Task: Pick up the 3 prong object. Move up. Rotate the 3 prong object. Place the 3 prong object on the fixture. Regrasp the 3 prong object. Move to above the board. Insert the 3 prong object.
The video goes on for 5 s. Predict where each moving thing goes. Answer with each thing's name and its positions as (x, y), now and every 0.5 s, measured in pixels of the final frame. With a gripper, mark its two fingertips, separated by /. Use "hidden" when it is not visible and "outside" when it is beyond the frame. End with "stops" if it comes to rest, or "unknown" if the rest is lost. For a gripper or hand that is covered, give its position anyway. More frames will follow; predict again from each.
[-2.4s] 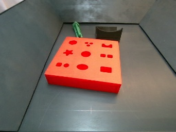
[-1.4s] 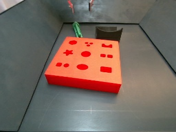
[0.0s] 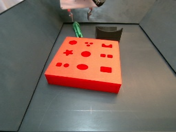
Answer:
green three-prong object: (78, 30) (78, 30) (78, 30) (76, 30) (76, 29) (75, 29) (75, 24) (78, 18) (77, 17) (72, 17) (68, 17)
gripper: (88, 20)/(74, 21) (86, 26)/(72, 27) (82, 26)/(69, 27) (78, 28)/(73, 28) (79, 27)/(73, 28) (78, 27)/(72, 27) (78, 22)/(72, 22) (82, 16)/(75, 17) (83, 16)/(76, 16) stops

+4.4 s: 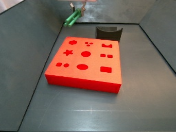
green three-prong object: (73, 17) (69, 17) (66, 15) (65, 14) (66, 13) (69, 12) (72, 11) (75, 10) (77, 10) (78, 11) (78, 20)
gripper: (82, 16)/(76, 16) (82, 16)/(76, 15) (81, 17)/(77, 15) (80, 17)/(78, 15) (78, 17)/(79, 14) (77, 17)/(80, 15) (76, 17)/(81, 15) (76, 16)/(82, 15) (75, 16)/(82, 15) (75, 17)/(82, 17) (76, 26)/(82, 26)

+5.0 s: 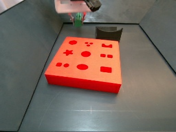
green three-prong object: (78, 20) (79, 28) stops
gripper: (76, 26)/(82, 26) (76, 33)/(82, 32) (72, 29)/(87, 28) (72, 20)/(87, 19) (71, 16)/(86, 14) (72, 18)/(85, 14) (73, 19)/(83, 13) (76, 19)/(81, 13) (79, 19)/(79, 13) (81, 19)/(76, 14) (84, 18)/(74, 14)

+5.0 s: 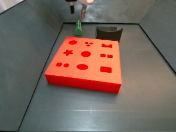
green three-prong object: (79, 28) (79, 28) (79, 28) (79, 28) (79, 28) (79, 27) (79, 23) (79, 19) (78, 9) (77, 0) hidden
gripper: (84, 18)/(74, 14) (85, 17)/(72, 15) (86, 16)/(71, 16) (86, 18)/(71, 19) (86, 26)/(71, 27) (86, 33)/(72, 33) (82, 31)/(76, 31) (82, 24)/(75, 24) (82, 14)/(75, 14) (82, 3)/(74, 3) outside

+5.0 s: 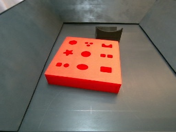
green three-prong object: hidden hidden hidden hidden (111, 4) (110, 7) (110, 10) (109, 23) (110, 27) (110, 29) (110, 29)
gripper: outside outside outside (107, 2)/(98, 2) (117, 6)/(108, 6) (118, 6)/(109, 5) (117, 11)/(108, 10) (115, 25)/(107, 25) (115, 27)/(107, 26) (121, 25)/(103, 24) (125, 9)/(105, 8)

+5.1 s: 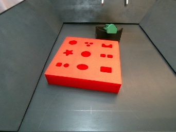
gripper: (126, 5)/(105, 5) outside outside outside outside outside outside outside outside outside outside

